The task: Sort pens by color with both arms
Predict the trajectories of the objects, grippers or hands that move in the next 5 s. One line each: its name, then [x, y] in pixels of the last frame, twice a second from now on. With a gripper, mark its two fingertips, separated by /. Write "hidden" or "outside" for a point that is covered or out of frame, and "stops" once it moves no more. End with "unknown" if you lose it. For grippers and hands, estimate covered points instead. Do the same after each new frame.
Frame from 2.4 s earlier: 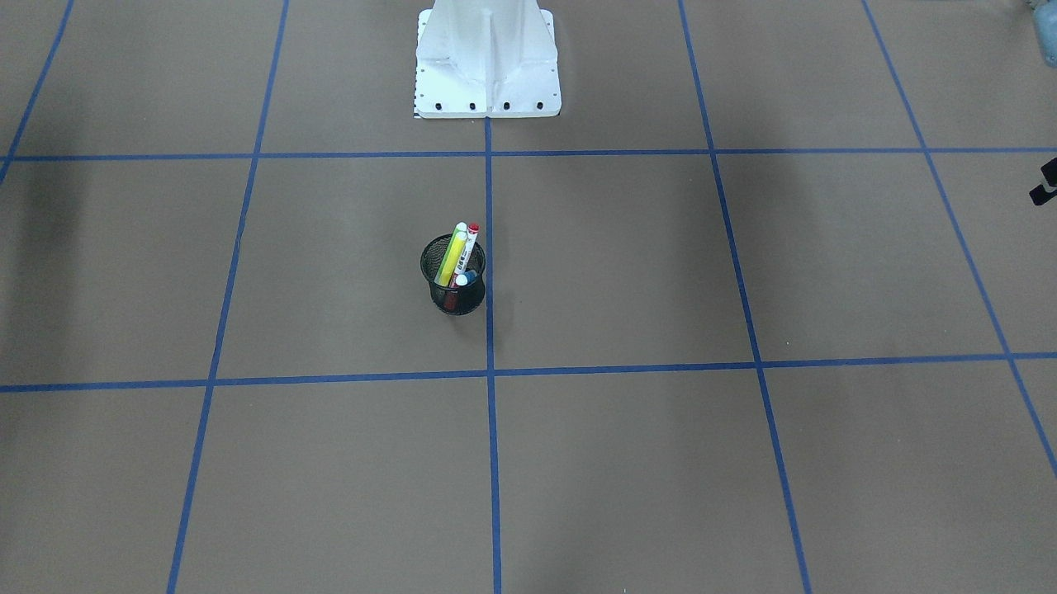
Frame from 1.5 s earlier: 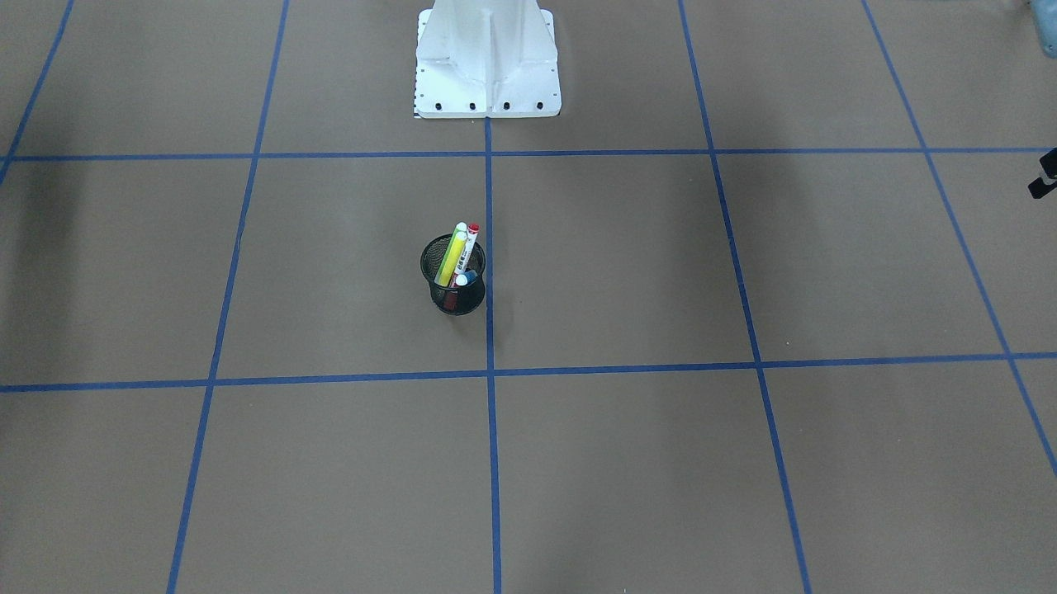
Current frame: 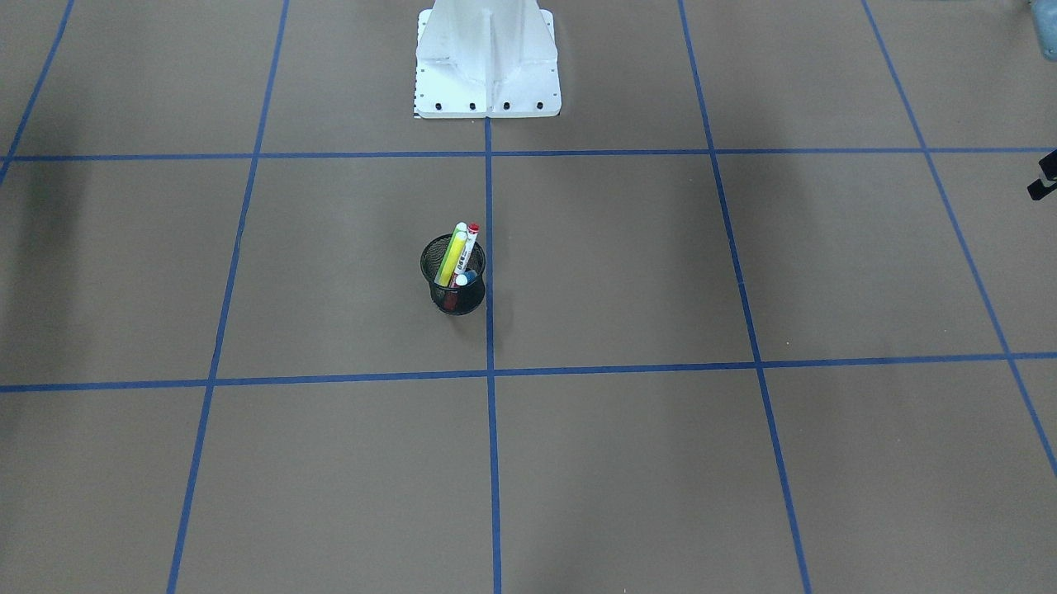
robot's left gripper: outside/[1034, 195] outside/[1034, 197] outside/[1033, 200] outside/[1032, 202] outside/[1018, 201] [1055, 208]/[1002, 204] [1046, 209]/[992, 205] [1041, 210]/[988, 206] stops
robot's right gripper: outside outside outside outside [89, 281]/[18, 295] [282, 278]/[218, 284] [395, 273]/[336, 273] [482, 274]/[425, 275] [485, 277]/[439, 279] [474, 285]/[438, 289] [471, 287]/[443, 291]

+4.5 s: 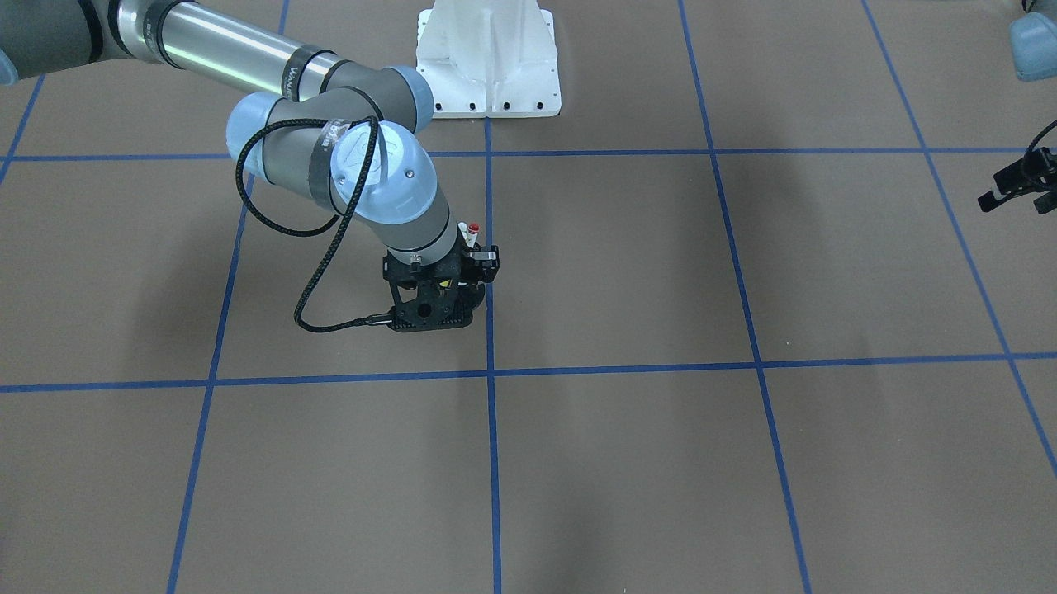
blue pen: hidden hidden hidden hidden hidden hidden hidden [304, 356] [288, 441] [313, 449] [344, 446]
robot's right gripper: [474, 285]/[438, 289] [471, 287]/[442, 291] [477, 287]/[449, 290] [474, 283]/[449, 285] [467, 284]/[456, 285] [466, 270]/[453, 271] [425, 262]/[411, 265] [302, 335]/[284, 337] [281, 414]/[263, 416] [328, 417]/[311, 418] [351, 407]/[336, 407]

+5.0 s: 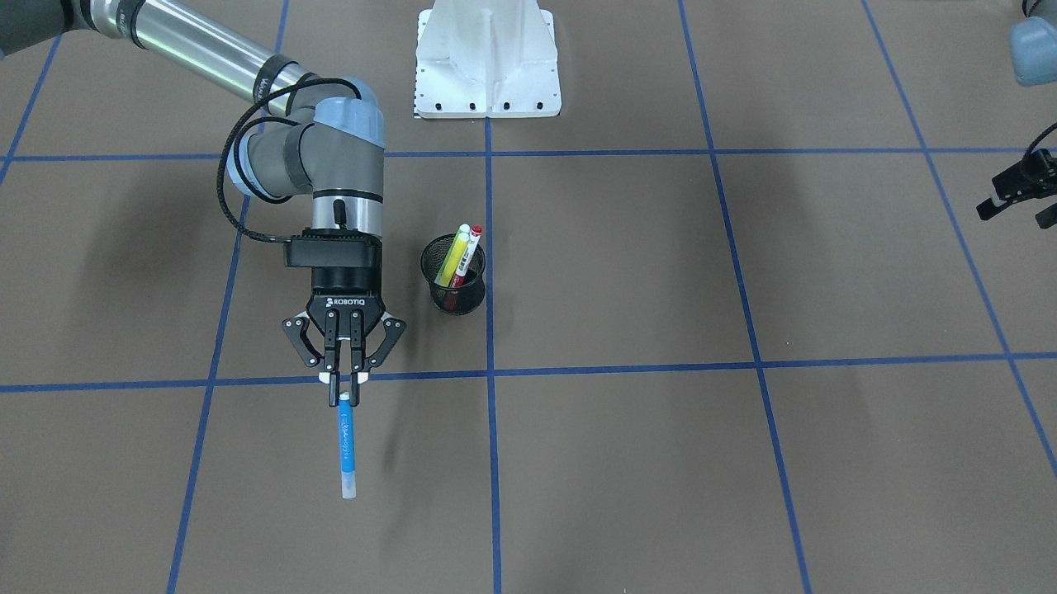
blue pen: [347, 445] [356, 442] [366, 438] [376, 434] stops
robot's left gripper: [1037, 224]/[982, 215] [1037, 224]/[982, 215] [1037, 224]/[982, 215] [1037, 223]/[981, 214] [1026, 228]/[972, 222] [937, 245]/[886, 247] [744, 227]/[696, 242] [604, 189]/[562, 214] [532, 189]/[499, 220] [497, 209]/[470, 240] [491, 223]/[467, 252]
robot's right gripper: [352, 407]/[337, 407] [355, 412]/[341, 412] [363, 405]/[349, 406] [374, 400]/[340, 401] [389, 370]/[316, 375] [329, 360]/[256, 371] [190, 374]/[120, 382] [97, 339]/[36, 343] [90, 327]/[31, 329] [74, 320]/[16, 318] [38, 308]/outside

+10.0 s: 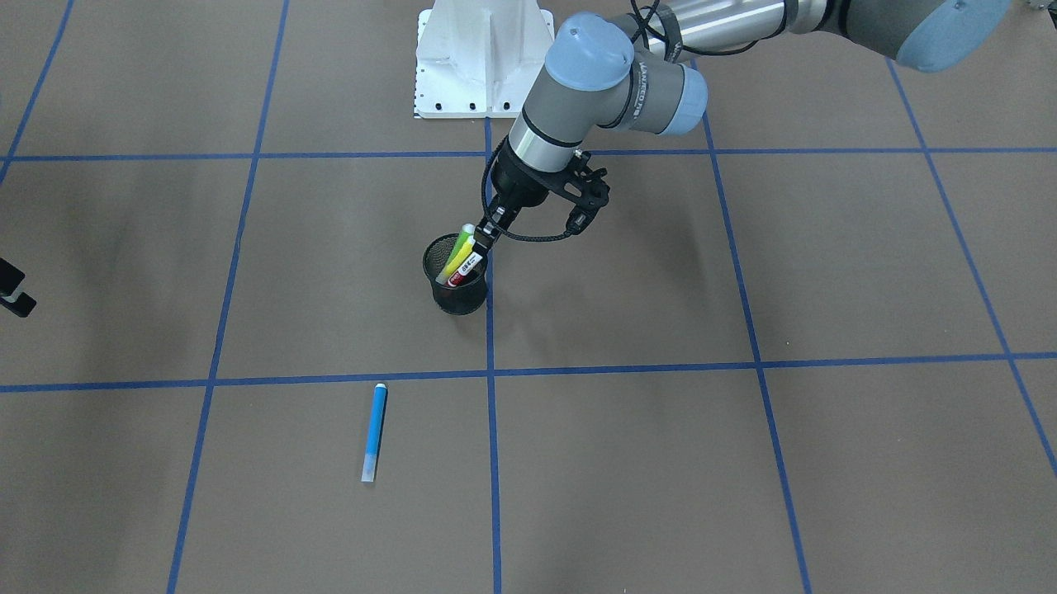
red and white marker: [472, 259] [470, 255] [475, 259] [492, 281] [489, 344] [472, 403] [453, 435] [444, 436] [437, 431] [445, 429] [455, 428]
robot's left gripper: [486, 243]/[479, 251] [485, 244]/[480, 250] [492, 219]/[486, 226] [513, 227]/[508, 233] [513, 303]/[506, 309] [474, 376]/[466, 382] [453, 402]/[445, 408] [454, 399]/[445, 405] [460, 383]/[426, 405] [445, 356]/[396, 378] [500, 305]/[446, 326]
robot's right gripper: [28, 311]/outside [28, 311]/outside [29, 311]/outside [28, 311]/outside [26, 313]/outside [23, 316]/outside [22, 314]/outside [22, 314]/outside [22, 314]/outside [28, 316]/outside [87, 317]/[25, 311]

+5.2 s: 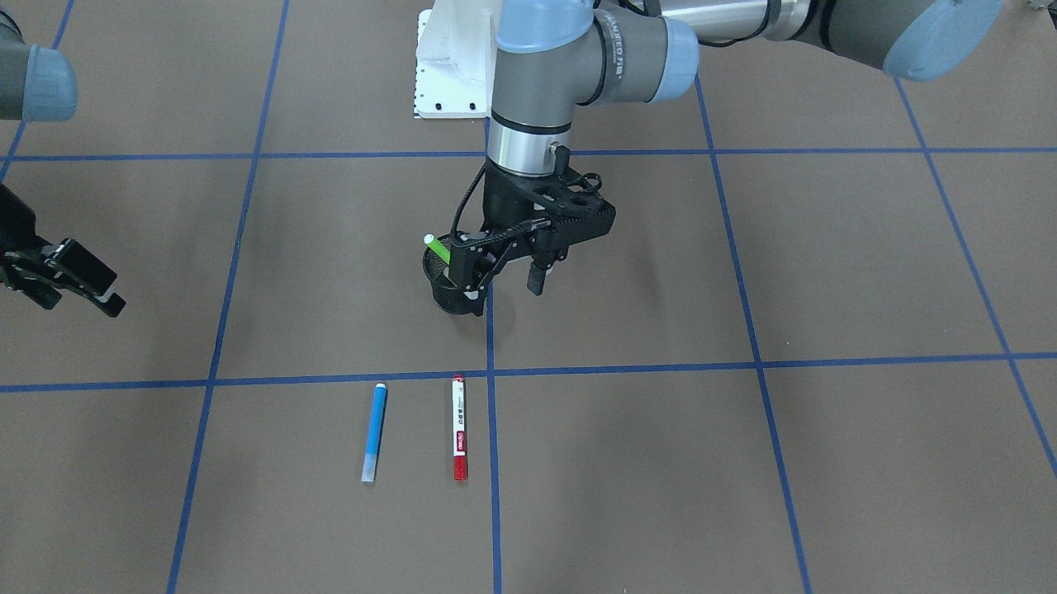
robot's left gripper: [530, 293]/[475, 312] [627, 278]/[572, 292] [698, 282]/[644, 295] [779, 282]/[725, 292] [801, 278]/[746, 287] stops
robot's right gripper: [119, 310]/[58, 304] [265, 254]/[208, 257] [380, 223]/[328, 225] [434, 221]/[387, 216] [445, 236]/[405, 229] [450, 246]/[417, 236] [449, 247]/[420, 237] [448, 250]/[420, 240] [449, 250]/[422, 240] stops

